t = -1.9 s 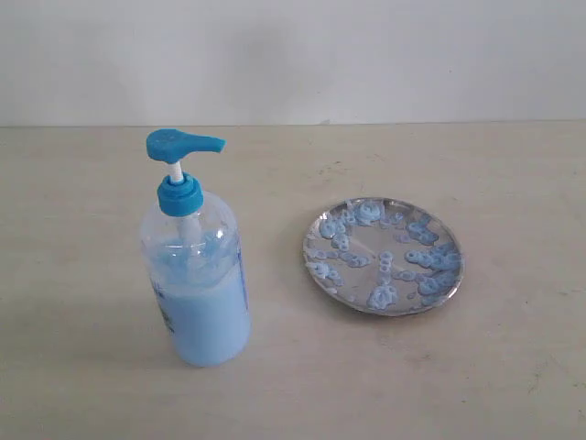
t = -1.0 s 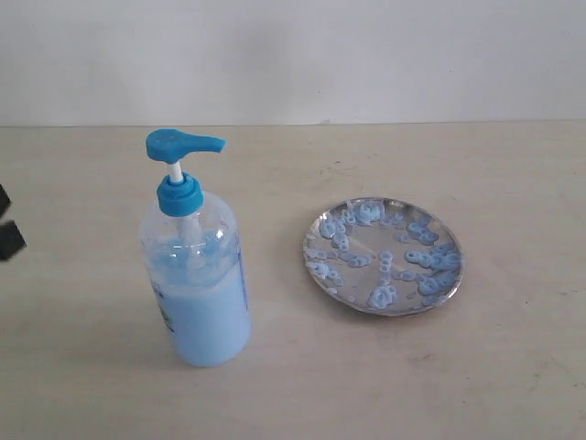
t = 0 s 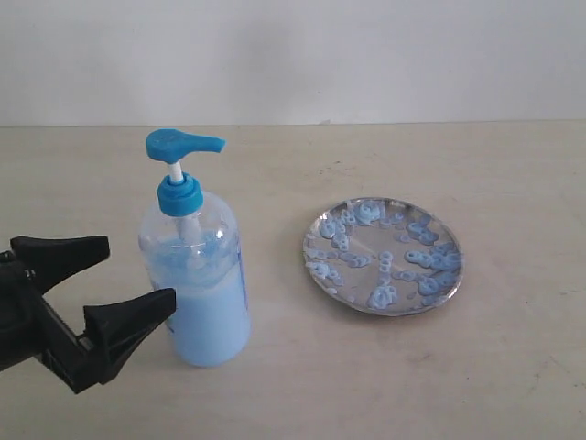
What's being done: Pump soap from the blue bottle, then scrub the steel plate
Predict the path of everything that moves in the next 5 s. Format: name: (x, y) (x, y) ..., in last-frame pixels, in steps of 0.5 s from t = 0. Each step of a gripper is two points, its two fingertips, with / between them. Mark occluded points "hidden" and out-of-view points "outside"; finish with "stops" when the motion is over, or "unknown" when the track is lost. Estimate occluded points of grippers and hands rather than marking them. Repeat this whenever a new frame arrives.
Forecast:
blue soap pump bottle: (196, 260) (198, 256) (193, 233) (196, 225) (211, 215) (247, 205) (273, 194) (281, 193) (277, 188) stops
robot's left gripper: (107, 245)/(169, 296) (172, 231)/(219, 281) (192, 217)/(236, 261) (206, 211)/(239, 245) (227, 209)/(252, 254) (266, 184)/(289, 231) (283, 178)/(305, 224) (296, 182)/(310, 232) (284, 175)/(298, 228) stops
robot's right gripper: outside outside outside outside outside outside outside (500, 165)/(507, 163) (491, 58)/(499, 56) (422, 17)/(429, 14) (316, 49)/(321, 45)

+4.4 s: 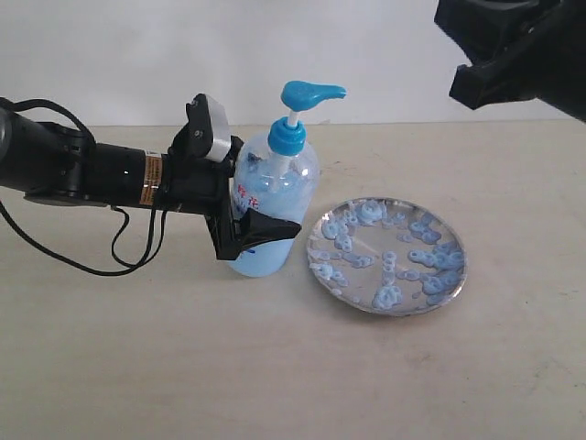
blue soap pump bottle: (277, 189) (276, 189) (276, 190) (276, 191) (277, 192) (278, 193) (282, 188) (267, 183) (260, 180) stops
robot's left gripper: (285, 175)/(298, 229) (286, 178)/(298, 232) (286, 178)/(298, 233) (287, 178)/(298, 233) (287, 178)/(298, 233) (286, 174)/(299, 228) (290, 168)/(308, 216) (280, 170)/(299, 212) (267, 136)/(296, 181) (164, 47)/(188, 80) outside
robot's right gripper: (438, 5)/(445, 1) (334, 35)/(339, 31) (303, 80)/(308, 76) (278, 94)/(283, 90) (259, 114)/(264, 111) (270, 152)/(275, 147) outside outside outside outside outside

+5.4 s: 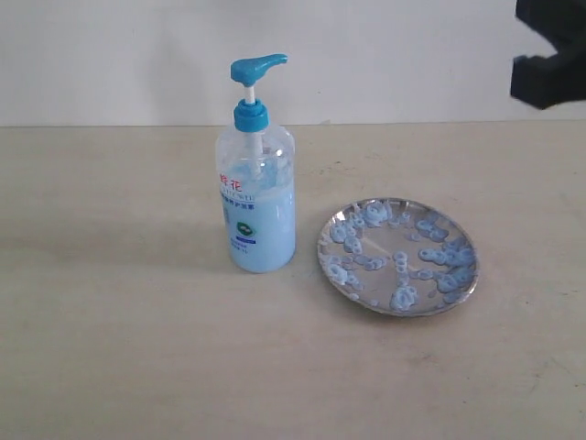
robot's right gripper: outside (356, 149)/(362, 145) (430, 215)/(430, 215) (471, 233)/(471, 233) (383, 204)/(383, 204) (416, 258)/(416, 258) (408, 260)/(408, 260) (420, 214)/(420, 214) (435, 227)/(435, 227) (514, 70)/(514, 70) outside

